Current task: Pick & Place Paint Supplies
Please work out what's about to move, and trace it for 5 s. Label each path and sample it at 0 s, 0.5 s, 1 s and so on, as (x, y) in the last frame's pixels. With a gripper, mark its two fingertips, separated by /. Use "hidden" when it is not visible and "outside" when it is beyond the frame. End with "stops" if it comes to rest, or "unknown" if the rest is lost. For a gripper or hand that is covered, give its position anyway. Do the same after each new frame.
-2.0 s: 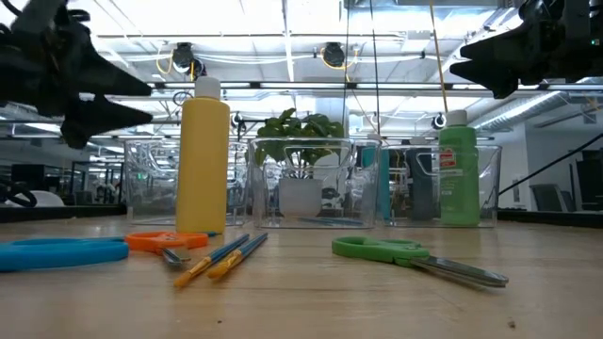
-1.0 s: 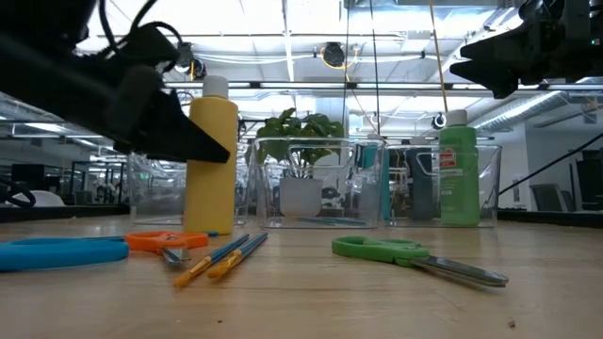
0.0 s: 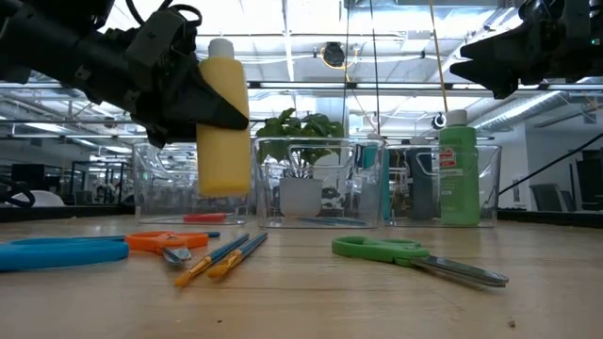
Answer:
yellow paint bottle: (223, 121) (223, 122) (227, 125) (236, 124) (255, 122) (275, 120) (287, 118) (287, 117) (288, 114) (337, 64) (385, 84)
robot's left gripper: (241, 135)/(247, 122) (242, 136)/(248, 124) (244, 138)/(252, 127) (255, 125)/(264, 111) (295, 113)/(306, 101) (299, 135)/(310, 125) (299, 135)/(310, 125) (302, 130)/(313, 120) (302, 130)/(312, 120) (308, 108)/(321, 86) (303, 86)/(314, 57)
robot's right gripper: (459, 70)/(450, 84) (459, 70)/(450, 84) (459, 70)/(450, 84) (458, 67)/(450, 82) (437, 17)/(424, 41) (335, 22)/(334, 41) (293, 63)/(295, 80) (287, 68)/(289, 84) (280, 68)/(281, 80) (327, 23)/(325, 33) (385, 45)/(386, 50)

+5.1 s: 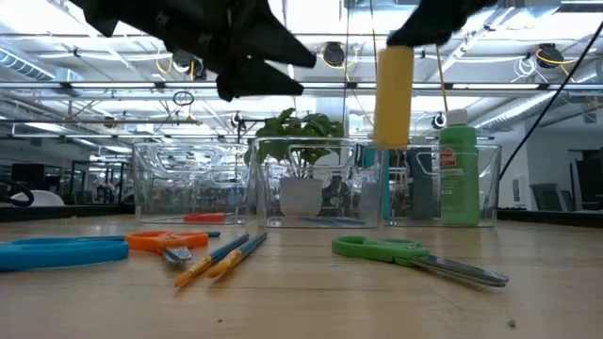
yellow paint bottle: (394, 92) (407, 153) (404, 164) (401, 168) stops
robot's left gripper: (304, 87)/(314, 60) (306, 84)/(317, 55) (306, 83)/(317, 56) (306, 83)/(317, 56) (306, 84)/(317, 55) (300, 97)/(306, 57) (265, 121)/(270, 79) (237, 134)/(234, 87) (137, 176)/(108, 142) (89, 227)/(72, 220) outside
robot's right gripper: (387, 62)/(387, 65) (397, 126)/(397, 128) (393, 125)/(395, 131) (390, 96)/(390, 107) (415, 31)/(407, 51) outside/(432, 11) outside/(436, 7) outside/(436, 6) outside/(435, 4) outside/(435, 7) outside/(435, 9)

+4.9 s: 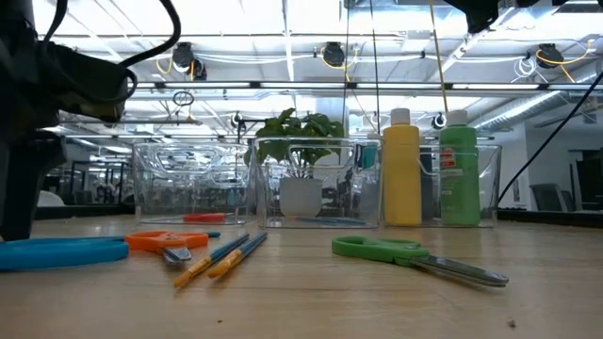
thin blue paintbrush: (113, 238) (113, 238) (115, 238) (118, 237) (137, 214) (209, 116) (281, 18) (297, 22) (300, 28) (304, 65) (309, 88)
robot's left gripper: (2, 246)/outside outside (29, 259)/(21, 263) (33, 257)/(32, 258) (72, 219)/(72, 219) (159, 121)/(159, 121) (262, 34)/(262, 34) (280, 41)/(280, 41) (282, 56)/(282, 56) (292, 85)/(292, 85) (299, 119)/(299, 119)

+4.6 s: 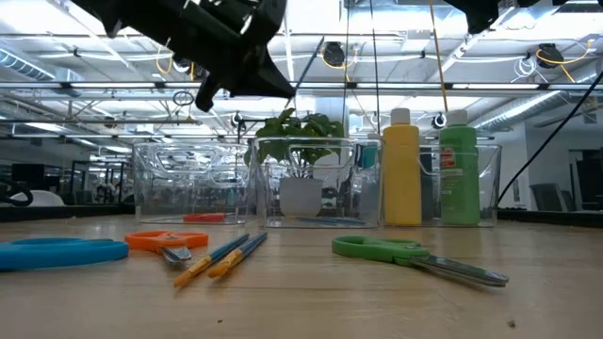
thin blue paintbrush: (304, 73) (310, 91) (313, 103) (312, 103) (310, 103) (305, 115) (307, 153) (312, 208) (313, 219) stops
robot's left gripper: (293, 93)/(293, 93) (301, 124)/(301, 124) (302, 126)/(302, 126) (302, 126)/(302, 126) (301, 126)/(301, 125) (301, 126)/(302, 125) (294, 129)/(309, 118) (285, 7)/outside outside outside outside

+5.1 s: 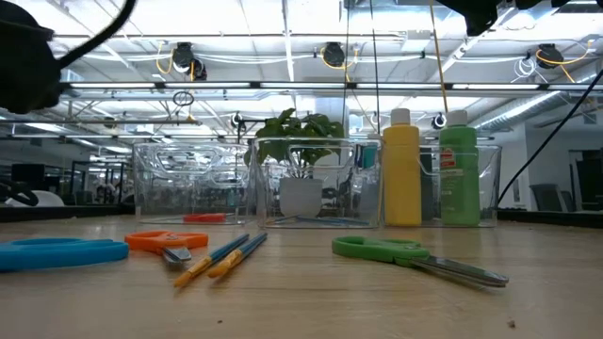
wide blue paintbrush: hidden hidden hidden hidden (47, 235) (47, 235) (47, 235) (47, 235) (47, 235) (92, 107) (221, 17)
robot's left gripper: outside outside outside outside (5, 213)/(3, 212) outside outside outside outside (37, 118)/(37, 118) outside

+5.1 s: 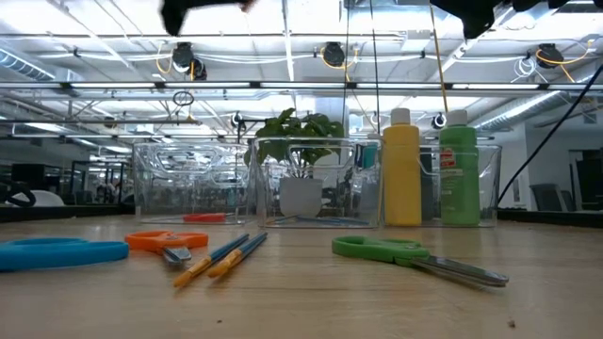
wide blue paintbrush: (251, 3) (345, 6) (356, 8) (358, 6) (361, 8) (369, 9) (349, 26) (327, 88) (325, 124) (324, 140) (319, 163)
robot's left gripper: outside (341, 9)/(341, 9) (346, 27)/(346, 27) (346, 28)/(346, 28) (346, 41)/(346, 41) (318, 50)/(325, 37) (277, 20)/(290, 6) (276, 34)/(290, 21) (278, 29)/(291, 14) stops
robot's right gripper: outside/(430, 17) outside/(401, 11) outside/(358, 11) outside/(355, 3) (356, 7)/(355, 8) (371, 0)/(370, 0) (347, 9)/(347, 9) (313, 121)/(314, 122) (319, 144)/(319, 144) (318, 143)/(321, 146) (309, 127)/(315, 131)

